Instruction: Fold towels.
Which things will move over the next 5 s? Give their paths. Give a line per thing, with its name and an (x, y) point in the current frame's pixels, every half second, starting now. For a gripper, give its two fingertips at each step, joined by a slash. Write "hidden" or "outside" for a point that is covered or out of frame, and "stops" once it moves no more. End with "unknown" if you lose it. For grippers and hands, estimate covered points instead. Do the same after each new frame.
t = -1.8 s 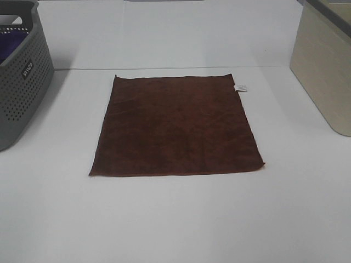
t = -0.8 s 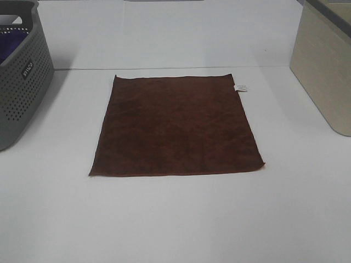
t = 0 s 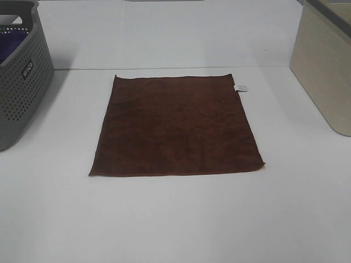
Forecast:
left gripper: outside outside outside outside outside outside outside (30, 160)/(0, 181) (57, 149)/(26, 169) (81, 142)/(53, 163) (105, 142)/(79, 163)
right gripper: outside outside outside outside outside outside outside (312, 135)/(339, 150) (273, 139)/(305, 151) (256, 136)/(283, 149) (249, 138)/(272, 153)

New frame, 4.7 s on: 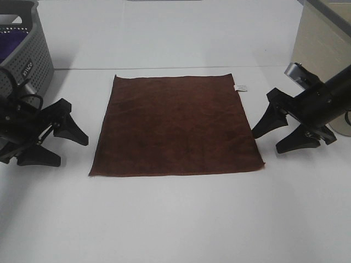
brown towel: (176, 128) (176, 128) (177, 128) (178, 133) (176, 136) (176, 130) (175, 124) (171, 115) (173, 120) stops
left gripper: (88, 141)/(60, 162) (113, 142)/(89, 164) (118, 153)/(104, 167) (114, 170)/(110, 175) (108, 161)/(104, 165) (108, 132)/(104, 137) (108, 107)/(104, 111) (109, 86)/(106, 90) (112, 104)/(109, 107) (118, 107)/(101, 114) (117, 108)/(91, 118)
right gripper: (253, 135)/(278, 149) (247, 139)/(269, 155) (244, 152)/(257, 162) (245, 169)/(249, 172) (247, 156)/(251, 159) (246, 123)/(250, 126) (241, 98)/(245, 101) (232, 85)/(236, 88) (228, 96)/(232, 99) (223, 94)/(245, 106) (223, 100)/(248, 112)

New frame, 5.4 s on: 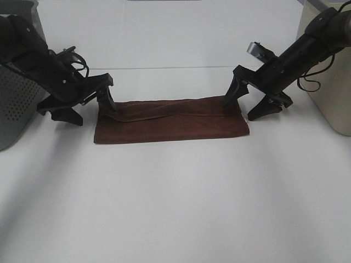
brown towel: (173, 121) (173, 121) (168, 121) (148, 113) (158, 114) (172, 117) (173, 115) (173, 115) (173, 115) (177, 114) (178, 114)
left gripper: (115, 110)/(82, 122) (120, 114)/(101, 122) (109, 120)/(106, 123) (104, 82)/(101, 85) (146, 84)/(141, 87) (190, 87)/(179, 93) (186, 59)/(160, 78) (148, 61)/(122, 76) (140, 63)/(115, 77) (140, 62)/(113, 76) outside
right gripper: (224, 105)/(249, 117) (233, 90)/(262, 100) (239, 96)/(269, 106) (239, 97)/(269, 106) (239, 97)/(268, 106) (235, 94)/(264, 105) (215, 80)/(240, 99) (177, 70)/(194, 94) (178, 85)/(197, 104) (186, 73)/(207, 92) (229, 82)/(261, 95)

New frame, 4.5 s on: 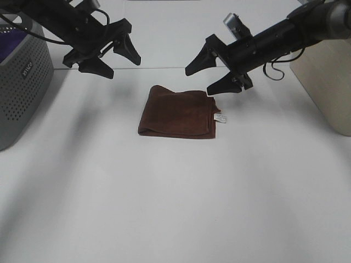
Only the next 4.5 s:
right gripper: (186, 72)/(208, 91) (232, 83)/(265, 95) (278, 93)/(322, 98) (326, 167)/(349, 171) outside outside outside outside outside outside

